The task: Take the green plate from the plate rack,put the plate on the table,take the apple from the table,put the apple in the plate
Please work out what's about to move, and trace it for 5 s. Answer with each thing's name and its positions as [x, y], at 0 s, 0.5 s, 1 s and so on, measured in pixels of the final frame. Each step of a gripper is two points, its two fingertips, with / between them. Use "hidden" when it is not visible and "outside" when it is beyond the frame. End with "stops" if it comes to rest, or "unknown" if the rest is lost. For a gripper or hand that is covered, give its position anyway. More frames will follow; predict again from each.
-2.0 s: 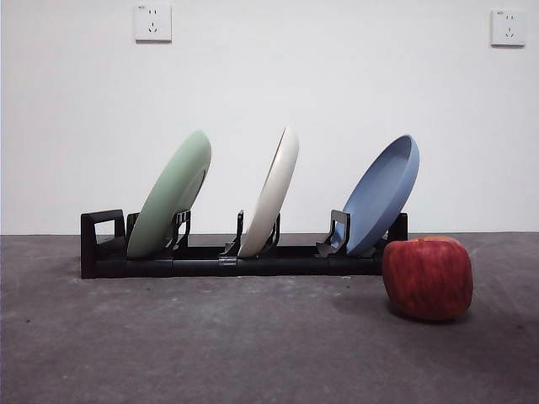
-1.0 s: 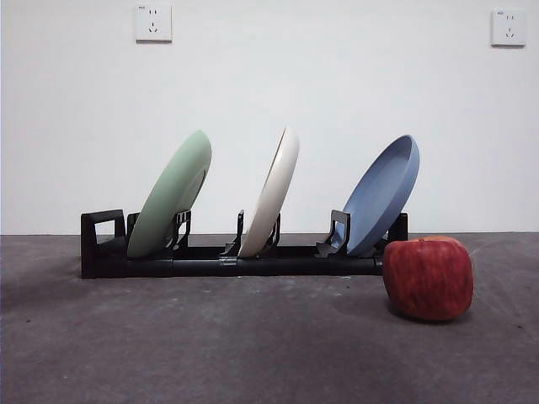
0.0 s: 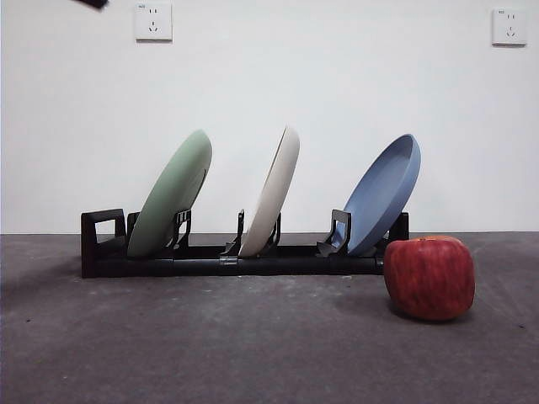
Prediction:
green plate: [169, 194] [169, 194] [169, 194] [169, 194] [172, 189] [194, 92] [190, 4] [155, 64] [224, 221] [218, 295] [219, 300]
left gripper: [104, 7]/[152, 0] [135, 45]/[183, 15] [162, 118]/[212, 97] [175, 153]/[219, 145] [188, 144]/[212, 144] outside outside outside [271, 193]/[287, 206] [267, 299]/[282, 314] [261, 249]/[301, 269]
right gripper: outside [430, 17]/[435, 20] [436, 19]/[440, 22] [442, 21]/[446, 24] [444, 21]/[448, 24] [443, 21]/[448, 24] [447, 22]/[451, 25] [451, 22]/[456, 25] stops

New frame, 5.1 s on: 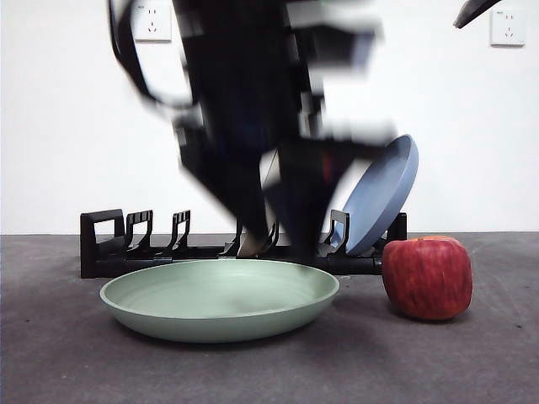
red apple: [428, 279] [428, 279] [428, 279] [428, 279] [418, 252] [318, 120] [220, 154] [242, 271] [241, 271] [237, 272] [235, 272]
right gripper: [454, 24]/[459, 28] [493, 26]/[500, 30] [455, 114]/[465, 117] [380, 222]/[468, 234] [376, 243]/[460, 241] [284, 102]/[357, 120] [182, 138]/[261, 151] [203, 265]/[280, 251] [199, 266]/[281, 256] [195, 220]/[285, 224] outside

